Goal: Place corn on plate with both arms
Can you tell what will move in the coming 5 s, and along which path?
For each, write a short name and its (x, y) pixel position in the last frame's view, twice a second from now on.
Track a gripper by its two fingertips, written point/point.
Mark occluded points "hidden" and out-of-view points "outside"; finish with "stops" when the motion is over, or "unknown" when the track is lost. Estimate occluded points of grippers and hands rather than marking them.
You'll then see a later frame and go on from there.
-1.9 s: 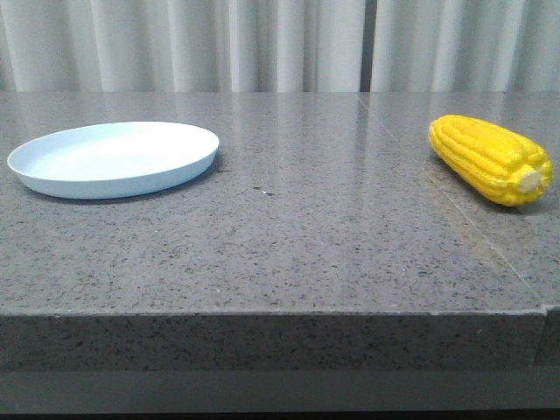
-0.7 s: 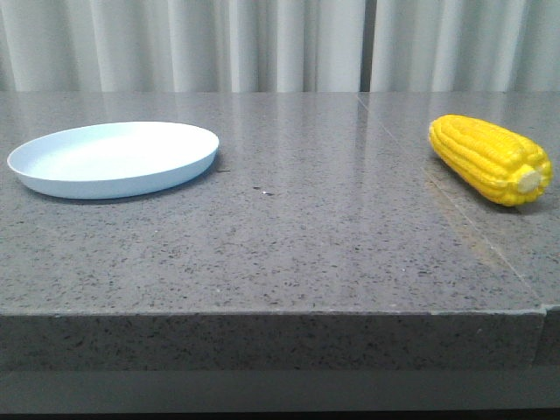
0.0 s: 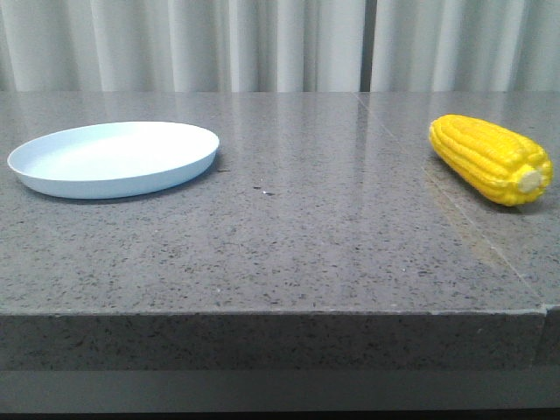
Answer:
light blue plate: (114, 159) (114, 159) (114, 159) (114, 159) (114, 159) (114, 159) (114, 159) (114, 159) (115, 164) (131, 149) (205, 85)
robot's left gripper: outside outside outside outside outside/(5, 16) outside/(50, 129) (2, 121)/(33, 125) (7, 119)/(35, 122) (18, 120)/(24, 120) (34, 101)/(36, 101) (113, 15)/(114, 15)

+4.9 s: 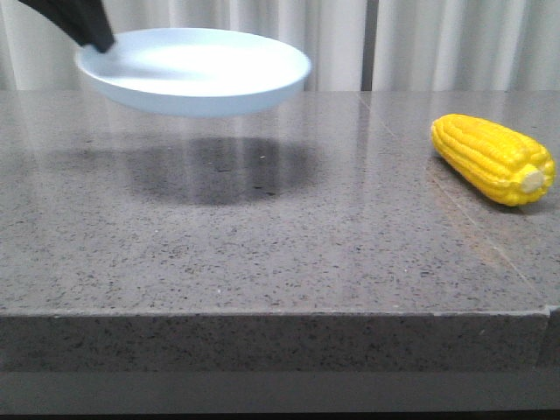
light blue plate: (193, 71) (262, 159) (257, 170) stops
yellow corn cob: (491, 158) (491, 158) (491, 158) (491, 158) (491, 158) (491, 158) (491, 158) (491, 158) (492, 160) (496, 113) (406, 119)
robot's left gripper: (88, 2)/(89, 2) (175, 92)/(177, 92) (128, 78)/(156, 78) outside outside stops
robot's right gripper: outside outside outside outside outside outside outside outside (467, 143)/(542, 159) (482, 127)/(529, 137) (353, 18)/(401, 26)

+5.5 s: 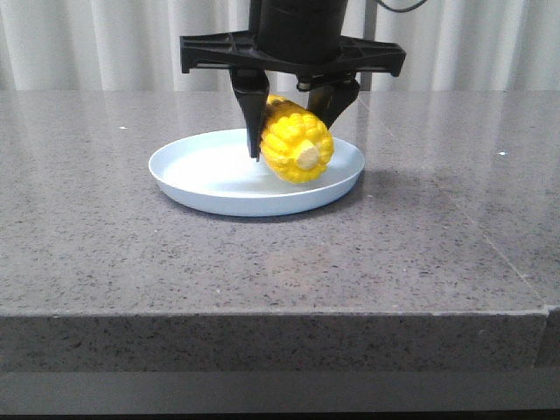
yellow corn cob: (291, 139) (282, 151) stops
robot's right gripper: (261, 135)/(308, 135) (239, 132)/(311, 135) outside outside outside stops

